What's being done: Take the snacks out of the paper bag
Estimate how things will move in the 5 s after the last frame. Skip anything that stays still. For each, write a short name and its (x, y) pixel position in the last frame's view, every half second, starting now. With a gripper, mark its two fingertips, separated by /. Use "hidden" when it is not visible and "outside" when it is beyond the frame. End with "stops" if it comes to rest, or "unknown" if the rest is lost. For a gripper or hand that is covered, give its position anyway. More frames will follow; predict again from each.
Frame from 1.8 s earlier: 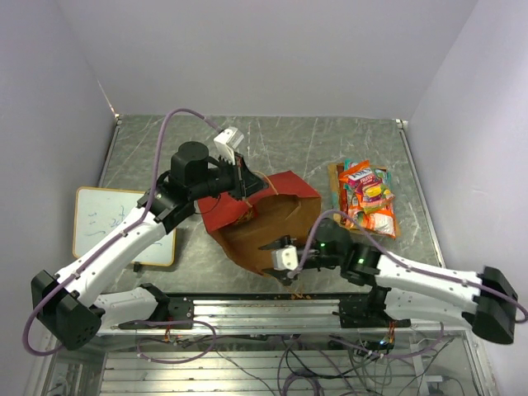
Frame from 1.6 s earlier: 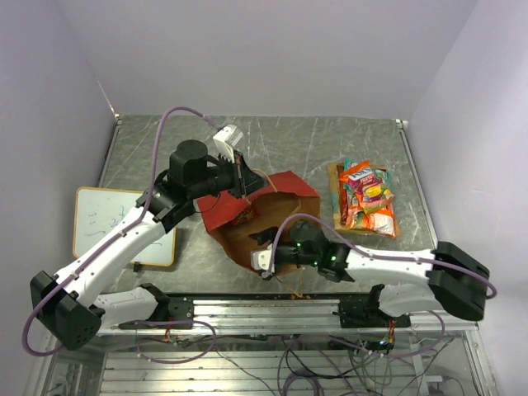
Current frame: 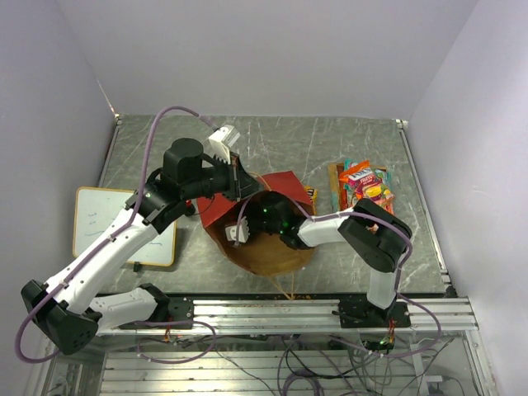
red paper bag: (258, 222) (259, 222) (260, 221) (259, 222) (260, 222) (260, 222) (259, 221) (259, 221) (258, 220) (256, 213) (254, 211)
red snack packet: hidden (243, 220) (277, 250) (263, 234) (258, 226) (255, 221) (255, 218) (255, 217) hidden hidden hidden
robot's left gripper: (263, 186)/(263, 186) (259, 185)/(259, 185) (264, 177)/(264, 177) (273, 169)/(273, 169) (280, 173)/(280, 173) (280, 176)/(280, 176) (277, 180)/(277, 180) (276, 179)/(276, 179) (275, 178)/(275, 178) stops
robot's right gripper: (235, 215)/(233, 209) (243, 220)/(243, 219) (277, 218)/(277, 217) (270, 222)/(270, 218) (269, 252)/(269, 232) (259, 236)/(264, 217) (260, 229)/(262, 224) (258, 231)/(262, 217) (242, 236)/(244, 213) (235, 222)/(235, 205) (242, 209)/(242, 208)

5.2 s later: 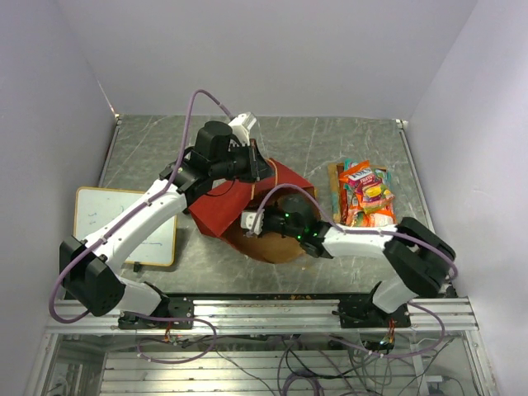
red paper bag: (253, 212) (255, 213) (255, 214) (255, 213) (255, 214) (261, 212) (277, 199) (250, 189) (244, 187) (240, 187) (245, 186)
red snack packet: hidden (257, 213) hidden hidden hidden (289, 198) (314, 135) (330, 134) (333, 167) (325, 187) (320, 190)
robot's left gripper: (275, 173)/(275, 173) (281, 171)/(281, 171) (282, 176)/(282, 176) (280, 176)/(280, 176) (279, 172)/(279, 172) (290, 164)/(290, 164) (250, 147)/(250, 147) (210, 161)/(210, 161) (206, 164)/(208, 162) (204, 168)/(211, 162) (192, 164)/(215, 150)
robot's right gripper: (245, 210)/(246, 209) (252, 234)/(252, 220) (240, 228)/(239, 206) (245, 219)/(245, 214) (251, 217)/(251, 215) (280, 209)/(281, 206) (298, 133)/(300, 130) (336, 110)/(338, 108) (324, 162)/(326, 161) (315, 179)/(317, 179) (311, 184)/(313, 183)

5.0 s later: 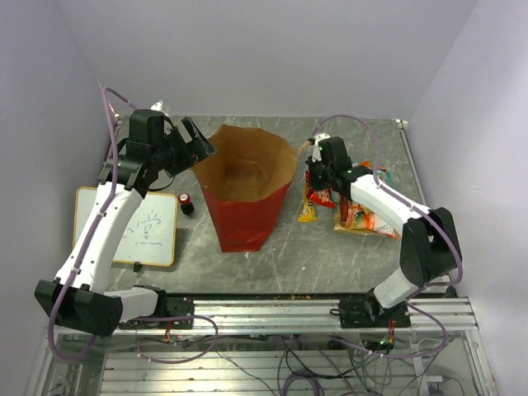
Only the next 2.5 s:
red snack packet: (320, 191) (354, 168) (362, 185) (366, 188) (372, 189) (374, 189)
robot's left gripper: (192, 163)/(215, 149) (184, 161)/(209, 148) (175, 148)/(202, 138) (177, 148)/(203, 138) (175, 157)/(202, 150) (155, 143)/(186, 140)
robot's right gripper: (310, 182)/(312, 182) (353, 140)/(356, 140) (369, 172)/(372, 171) (356, 175)/(378, 173) (337, 147)/(369, 148) (366, 127)/(397, 129)

